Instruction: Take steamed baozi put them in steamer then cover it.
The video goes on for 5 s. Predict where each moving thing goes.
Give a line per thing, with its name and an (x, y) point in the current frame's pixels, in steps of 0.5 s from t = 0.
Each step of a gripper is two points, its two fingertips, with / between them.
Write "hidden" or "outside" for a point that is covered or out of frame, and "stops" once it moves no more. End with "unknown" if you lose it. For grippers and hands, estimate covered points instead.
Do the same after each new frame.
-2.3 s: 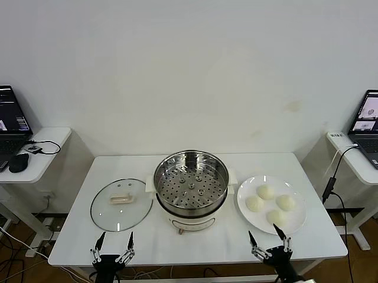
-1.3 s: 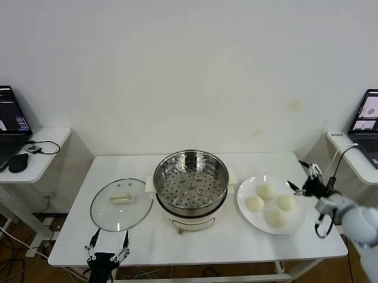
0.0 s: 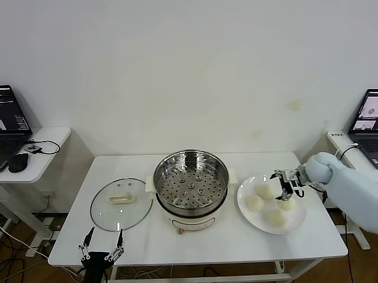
white baozi: (266, 192) (266, 192) (266, 192) (269, 187) (263, 157) (221, 137) (190, 156) (189, 162) (188, 167) stops
robot's left gripper: (93, 229)/(121, 230) (91, 228)/(119, 230) (90, 228)/(118, 229) (89, 227)/(117, 228) (89, 225)/(117, 226) (84, 224)/(112, 225) (77, 224)/(106, 224) (76, 223)/(104, 223) (74, 224)/(103, 223) (74, 224)/(103, 223) (75, 221)/(104, 221)
robot's right gripper: (269, 181)/(274, 200) (266, 183)/(271, 201) (266, 186)/(270, 199) (270, 174)/(273, 187) (249, 138)/(253, 153) (205, 136)/(212, 151) (186, 155)/(198, 166) (185, 164)/(197, 172) (181, 162)/(196, 170) (189, 148)/(205, 163) (240, 146)/(251, 167)

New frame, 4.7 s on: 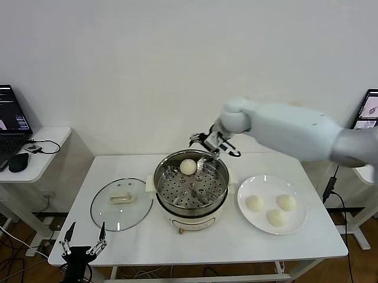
white baozi: (255, 203) (255, 203) (255, 203) (255, 203) (255, 203) (255, 203) (254, 201) (260, 190) (251, 154) (207, 152) (184, 170)
robot's left gripper: (75, 223)/(104, 222) (75, 220)/(103, 221) (73, 223)/(101, 223) (69, 224)/(97, 224) (67, 224)/(96, 224) (67, 225)/(96, 224) (67, 225)/(95, 224) (67, 222)/(96, 222) (67, 219)/(96, 219) (63, 220)/(92, 219) (59, 222)/(89, 220)
robot's right gripper: (206, 142)/(220, 159) (258, 156)/(266, 178) (270, 182)/(277, 204) (267, 192)/(273, 213) (257, 194)/(262, 213) (253, 195)/(257, 212) (253, 195)/(257, 210) (261, 178)/(264, 192) (239, 143)/(243, 160) (198, 151)/(201, 167) (179, 169)/(182, 185)

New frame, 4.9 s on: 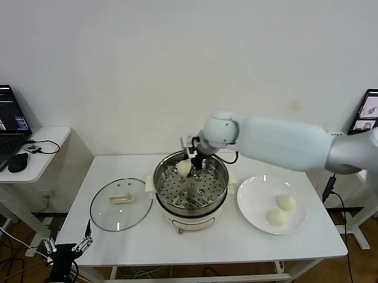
white baozi: (186, 168) (178, 176) (170, 182) stops
white baozi: (276, 218) (276, 218) (276, 218) (276, 218) (276, 218) (276, 218) (276, 218) (276, 218) (275, 209) (271, 183) (238, 162)
robot's right gripper: (183, 165)/(185, 181) (173, 174)/(175, 190) (172, 167)/(175, 189) (212, 156)/(219, 178) (263, 173)/(271, 196) (280, 198)/(288, 220) (281, 208)/(289, 229) (277, 209)/(283, 228) (276, 209)/(281, 224) (270, 178)/(275, 193) (232, 149)/(237, 165)

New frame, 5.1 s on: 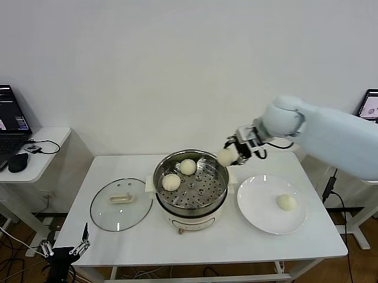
white baozi: (227, 156) (192, 175) (187, 190) (190, 197) stops
robot's right gripper: (220, 151)/(226, 167) (186, 171)/(197, 185) (181, 187)/(196, 196) (184, 193)/(201, 201) (185, 174)/(204, 187) (220, 151)/(233, 171) (266, 164)/(275, 185) (285, 185)/(293, 206) (287, 193)/(293, 213) (284, 193)/(289, 211) (285, 195)/(289, 209)

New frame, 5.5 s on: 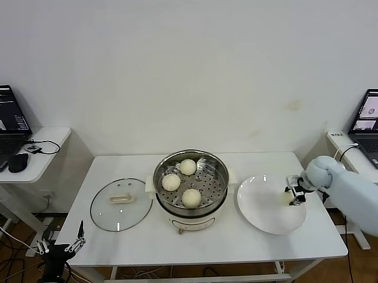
white baozi: (287, 198) (267, 166) (226, 156) (207, 168) (205, 178) stops
robot's left gripper: (52, 223)/(82, 221) (53, 219)/(83, 218) (52, 218)/(83, 216) (50, 219)/(81, 217) (50, 219)/(81, 217) (50, 219)/(81, 217) (49, 217)/(79, 214) (46, 215)/(77, 211) (60, 207)/(87, 212) (100, 193)/(110, 207) (110, 187)/(115, 202)
robot's right gripper: (287, 192)/(290, 204) (267, 159)/(270, 173) (222, 148)/(224, 163) (207, 164)/(209, 178) (207, 173)/(208, 186) (209, 167)/(209, 187) (215, 153)/(210, 175) (229, 133)/(213, 152) (286, 170)/(262, 177) (330, 201)/(301, 201) (345, 214)/(314, 212)

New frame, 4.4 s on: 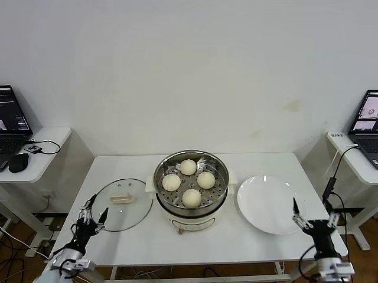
glass lid with cream handle: (122, 205) (122, 205) (122, 205) (122, 205) (122, 205) (119, 204) (105, 198) (100, 184) (121, 178) (158, 177) (178, 175)
robot's left gripper: (94, 195)/(107, 208) (110, 189)/(115, 203) (113, 184)/(117, 198) (116, 178)/(119, 192) (117, 180)/(120, 190) (118, 186)/(119, 187) (104, 179)/(104, 180) (79, 163)/(80, 164) (119, 156)/(119, 158) (153, 154)/(154, 155) (175, 151)/(175, 153)
robot's right gripper: (323, 197)/(295, 198) (344, 213)/(314, 210) (346, 219)/(315, 216) (344, 223)/(313, 221) (336, 224)/(307, 223) (332, 225)/(303, 224) (325, 224)/(297, 223) (317, 223)/(290, 223) (306, 221)/(280, 223) (291, 223)/(266, 226) (285, 227)/(260, 230)

